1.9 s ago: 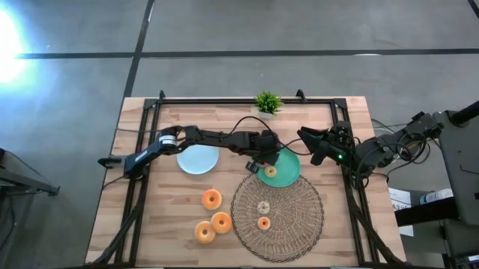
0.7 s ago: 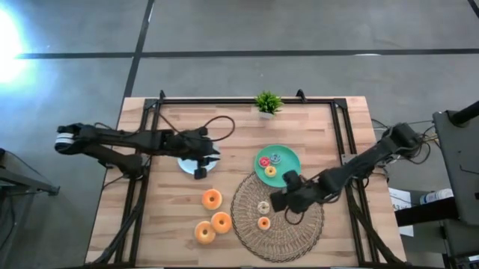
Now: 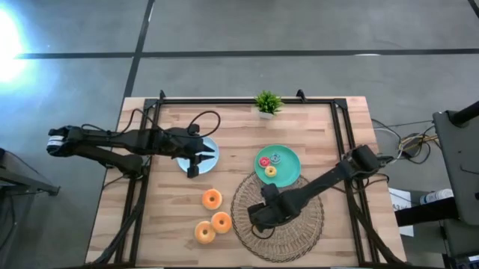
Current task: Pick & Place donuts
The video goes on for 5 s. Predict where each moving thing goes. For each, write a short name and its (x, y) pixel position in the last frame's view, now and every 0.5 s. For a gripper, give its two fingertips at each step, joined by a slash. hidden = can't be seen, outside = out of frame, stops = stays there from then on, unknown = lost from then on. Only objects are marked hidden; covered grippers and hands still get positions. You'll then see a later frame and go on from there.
robot's left gripper: (214, 151)/(214, 155) (214, 153)/(214, 157) (213, 153)/(213, 157) (213, 153)/(213, 157) (214, 153)/(214, 157) (217, 145)/(218, 149) (216, 140)/(217, 143) (216, 138)/(217, 141) (215, 140)/(216, 143) (213, 151)/(213, 155) (211, 160)/(212, 164)
robot's right gripper: (262, 209)/(270, 206) (263, 206)/(271, 203) (262, 207)/(268, 205) (265, 206)/(268, 205) (277, 185)/(278, 185) (289, 164)/(290, 164) (288, 159)/(288, 159) (286, 155)/(291, 153) (266, 175)/(269, 167) (261, 230)/(262, 220) (256, 234)/(258, 225)

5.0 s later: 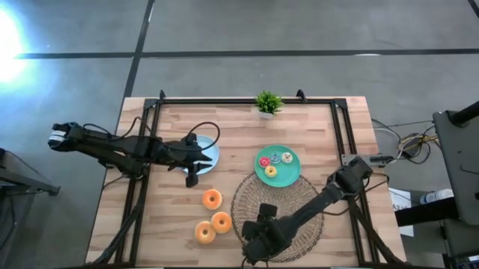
small pink-iced donut with tan base: hidden (263, 223) hidden hidden hidden hidden (262, 146) stops
robot's left gripper: (211, 160)/(212, 164) (211, 160)/(211, 164) (211, 159)/(211, 163) (211, 159)/(211, 162) (211, 159)/(211, 162) (219, 156)/(220, 160) (239, 148)/(241, 157) (255, 147)/(257, 157) (257, 141)/(259, 151) (259, 145)/(260, 150) (259, 145)/(260, 145)
robot's right gripper: (256, 234)/(258, 225) (263, 234)/(265, 225) (263, 233)/(264, 226) (262, 229)/(263, 226) (262, 219)/(262, 218) (270, 171)/(270, 171) (263, 148)/(263, 148) stops

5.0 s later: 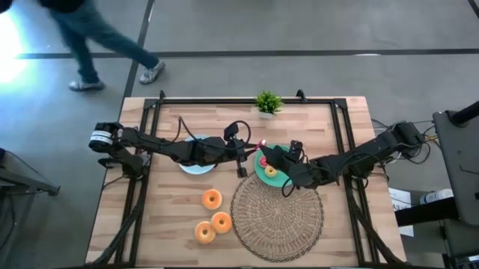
small pink-iced donut with tan base: (261, 145) (260, 149) (272, 169) (281, 172) (281, 177) (279, 179) stops
robot's left gripper: (259, 145)/(260, 145) (259, 150)/(259, 150) (270, 170)/(270, 170) (279, 172)/(279, 172) (278, 174)/(277, 177) (271, 169)/(269, 174) (277, 189)/(275, 192) (281, 186)/(280, 188) (280, 178)/(280, 179) (279, 183)/(279, 185) (275, 187)/(274, 189)
robot's right gripper: (261, 147)/(261, 147) (271, 147)/(274, 148) (289, 134)/(292, 135) (292, 132)/(295, 133) (298, 127)/(301, 128) stops

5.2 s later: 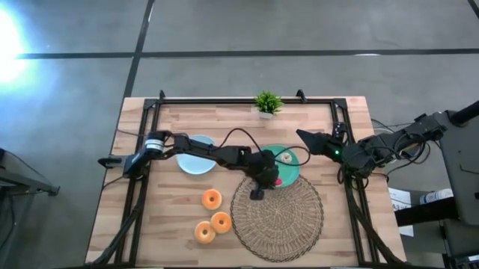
robot's left gripper: (275, 186)/(275, 188) (276, 182)/(275, 184) (280, 181)/(280, 183) (272, 175)/(272, 177) (254, 181)/(254, 183) (253, 176)/(253, 178) stops
robot's right gripper: (297, 131)/(300, 132) (297, 131)/(300, 132) (297, 131)/(300, 132) (298, 136)/(302, 136) (291, 170)/(299, 168) (287, 183)/(295, 182) (278, 185)/(283, 180) (276, 186)/(280, 182) (275, 186)/(278, 183) (278, 184)/(278, 184) (284, 175)/(284, 174)

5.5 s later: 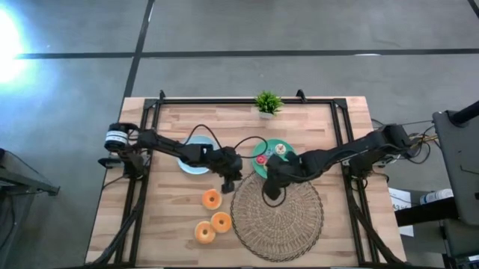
large chocolate-iced donut: (212, 199) (212, 199) (212, 199) (212, 199) (212, 199) (214, 195) (214, 197) (228, 187) (229, 185) (231, 178) (231, 178)
robot's left gripper: (243, 178)/(243, 179) (218, 181)/(218, 183) (198, 196)/(195, 202) (204, 201)/(200, 208) (209, 204)/(205, 210) (212, 200)/(210, 203) (204, 206)/(204, 206) (222, 187)/(222, 188) (225, 183)/(225, 183) stops
robot's right gripper: (269, 178)/(271, 175) (252, 182)/(258, 174) (247, 192)/(253, 185) (252, 192)/(258, 185) (253, 192)/(258, 184) (254, 192)/(259, 184) (247, 198)/(248, 188) (237, 187)/(237, 176) (240, 189)/(239, 174) (236, 187)/(235, 169) (231, 184)/(232, 167)

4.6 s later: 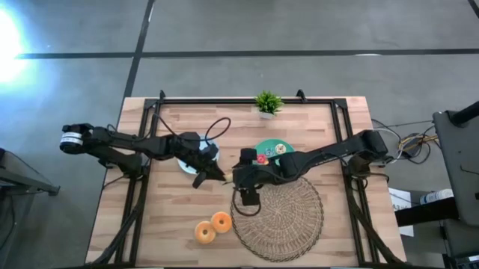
large chocolate-iced donut: (231, 177) (231, 179) (231, 177) (231, 173) hidden (201, 160) (205, 159) (210, 158) stops
robot's left gripper: (226, 178)/(226, 179) (225, 179)/(225, 179) (226, 177)/(226, 178) (224, 169)/(224, 173) (200, 159)/(201, 164) (189, 156)/(189, 161) (182, 154)/(182, 160) (179, 153)/(179, 158) (179, 153)/(179, 159) (179, 153)/(179, 159) (183, 161)/(183, 166)
robot's right gripper: (233, 187)/(233, 169) (231, 186)/(232, 168) (231, 183)/(232, 169) (233, 179)/(234, 173) (222, 154)/(223, 153) (200, 156)/(200, 156) (204, 155)/(205, 154) (210, 154)/(215, 151) (219, 152)/(227, 145) (221, 164)/(224, 154) (232, 196)/(230, 185)

